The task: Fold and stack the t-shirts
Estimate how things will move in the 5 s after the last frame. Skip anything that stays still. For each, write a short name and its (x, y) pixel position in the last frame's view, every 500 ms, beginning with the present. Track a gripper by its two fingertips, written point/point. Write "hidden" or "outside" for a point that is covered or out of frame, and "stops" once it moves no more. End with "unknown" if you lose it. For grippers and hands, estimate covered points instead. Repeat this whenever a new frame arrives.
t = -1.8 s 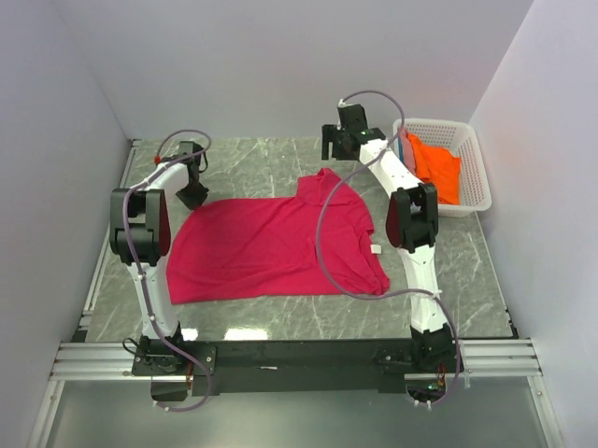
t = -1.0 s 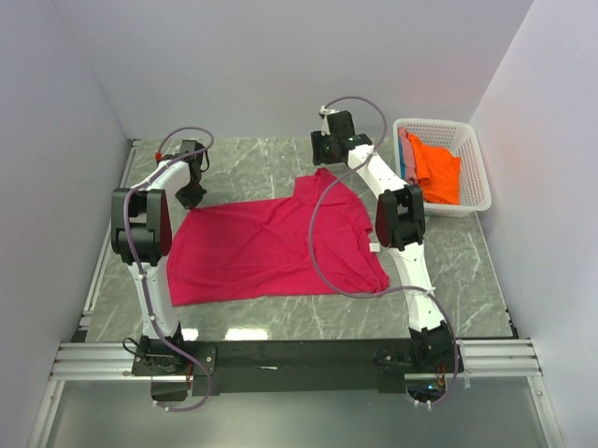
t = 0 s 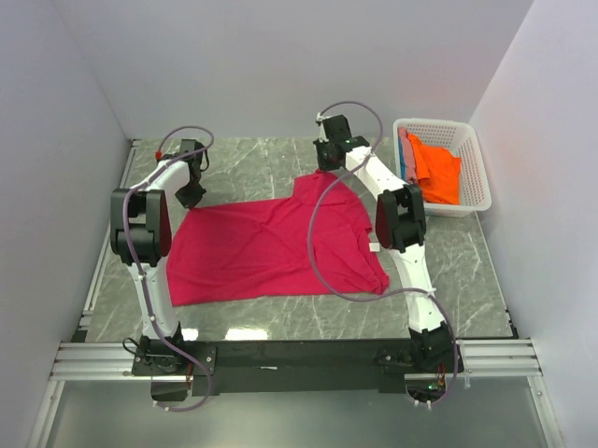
robot's left gripper: (190, 208)/(190, 208) (185, 200)/(185, 200) (188, 200)/(188, 200) (188, 200)/(188, 200) (187, 210)/(187, 210) (187, 238)/(200, 228) (184, 237)/(207, 214) (196, 237)/(213, 222) (197, 255)/(197, 254) (179, 247)/(179, 247) (172, 284)/(187, 262)
robot's right gripper: (322, 168)/(322, 168) (331, 138)/(331, 138) (331, 166)/(331, 166) (335, 176)/(335, 176) (347, 192)/(347, 192) (347, 229)/(351, 229) (332, 219)/(351, 219) (312, 210)/(328, 210) (313, 216)/(326, 216) (321, 226)/(321, 226) (320, 233)/(325, 232)

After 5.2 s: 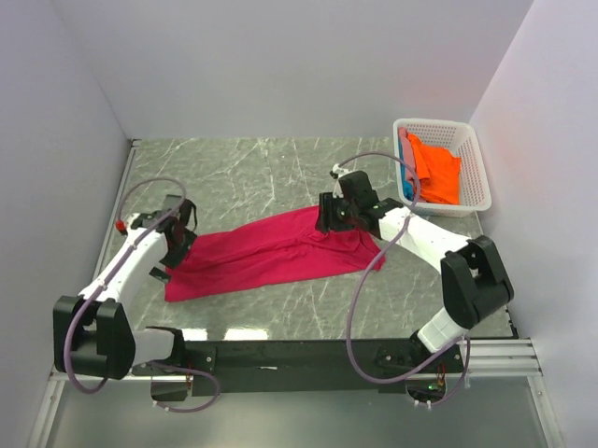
red t-shirt: (275, 253) (275, 253) (267, 260) (266, 260) (266, 260) (266, 260) (274, 252) (286, 248) (287, 247) (287, 247) (306, 223)
robot's left gripper: (166, 277)/(184, 250) (179, 253)/(198, 229) (161, 290)/(178, 264) (143, 293)/(153, 262) (149, 252)/(161, 221) (202, 246)/(224, 224) (226, 268)/(253, 252) (238, 279)/(266, 263) (247, 274)/(278, 268) (247, 294)/(278, 293) (282, 271)/(312, 268)
robot's right gripper: (316, 227)/(330, 226) (315, 212)/(333, 214) (327, 217)/(344, 222) (340, 193)/(357, 198) (323, 221)/(341, 224) (326, 234)/(344, 239) (326, 189)/(342, 196) (324, 167)/(340, 171) (328, 157)/(350, 160) (318, 208)/(339, 211) (321, 160)/(339, 165)

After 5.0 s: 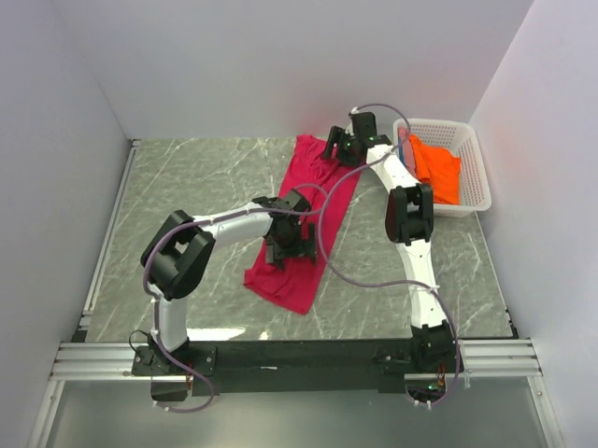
red t-shirt: (307, 221) (307, 221) (307, 221) (307, 221) (307, 221) (306, 222) (303, 225) (302, 225) (305, 211) (307, 201) (309, 197)
robot's left gripper: (285, 269)/(315, 265) (257, 248)/(288, 241) (233, 272)/(251, 263) (244, 272)/(253, 266) (249, 276)/(249, 276) (237, 282)/(237, 282) (235, 287)/(235, 287) (232, 293)/(232, 293) (253, 231)/(253, 231) (270, 188)/(270, 188) (274, 180)/(274, 180)
robot's right gripper: (321, 158)/(339, 163) (338, 141)/(359, 147) (305, 265)/(326, 268) (296, 280)/(314, 282) (296, 292)/(315, 294) (298, 310)/(318, 309) (300, 314)/(306, 313) (306, 318)/(306, 318) (321, 254)/(321, 254) (334, 214)/(334, 214) (334, 203)/(334, 203)

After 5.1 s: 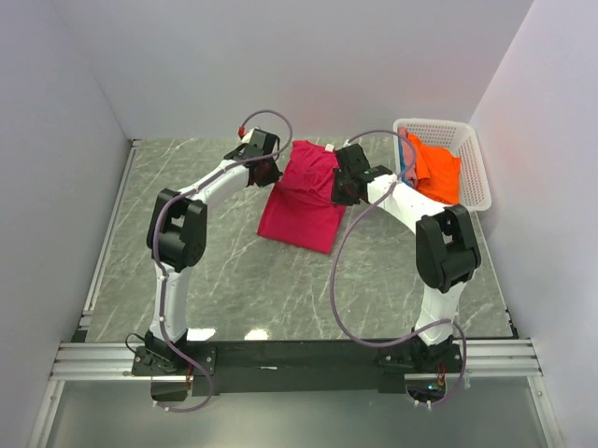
robot's left gripper: (275, 180)/(275, 180) (261, 183)/(287, 173) (231, 210)/(259, 198) (213, 234)/(240, 218) (213, 245)/(240, 229) (212, 245)/(239, 229) (211, 244)/(238, 229) (211, 244)/(238, 228) (212, 249)/(239, 233) (212, 249)/(239, 233) (224, 243)/(251, 230)
robot's right gripper: (335, 203)/(335, 203) (329, 194)/(348, 198) (288, 201)/(310, 201) (281, 196)/(302, 195) (277, 206)/(299, 200) (280, 203)/(302, 198) (304, 175)/(327, 168) (301, 189)/(320, 173) (308, 197)/(322, 177) (317, 178)/(333, 160) (324, 180)/(348, 172)

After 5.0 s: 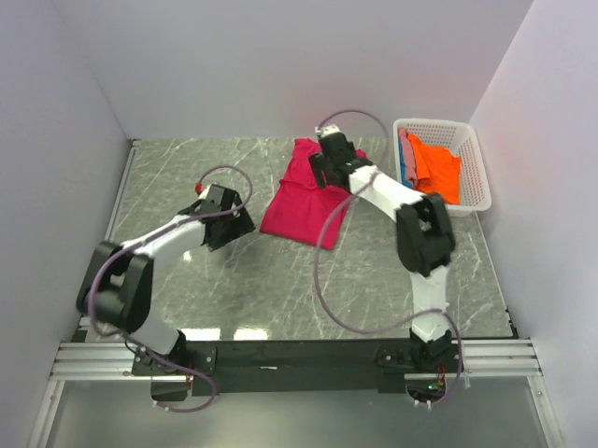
red t-shirt: (313, 193) (313, 193) (313, 193) (313, 194) (307, 204) (301, 213) (304, 209) (309, 201) stops
robot's left gripper: (224, 243)/(251, 230) (253, 230)/(265, 224) (265, 227)/(266, 227) (264, 227)/(264, 227) (255, 235)/(255, 235) (239, 246)/(239, 246) (252, 187)/(252, 187) (275, 154)/(275, 154) (256, 160)/(282, 151) (259, 171)/(286, 164) (277, 193)/(290, 191)
robot's right gripper: (324, 180)/(348, 172) (326, 222)/(348, 225) (318, 234)/(335, 238) (320, 243)/(334, 245) (321, 253)/(321, 253) (316, 276)/(316, 276) (336, 221)/(336, 221) (350, 192)/(350, 192) (347, 171)/(359, 179) (347, 184)/(364, 189) (362, 203)/(381, 209)

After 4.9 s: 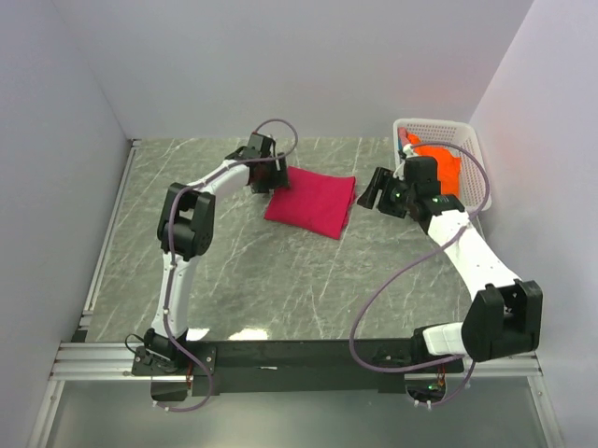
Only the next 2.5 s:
red t-shirt: (311, 201) (300, 198) (239, 183) (183, 170) (174, 169) (172, 169)
robot's left gripper: (270, 191)/(290, 187) (281, 193)/(281, 193) (203, 179)/(203, 179) (151, 168)/(151, 168) (126, 164)/(150, 164) (128, 140)/(158, 125)
robot's right gripper: (359, 201)/(378, 207) (367, 208)/(387, 214) (374, 210)/(395, 216) (377, 213)/(398, 219) (377, 214)/(398, 220) (382, 206)/(402, 214)

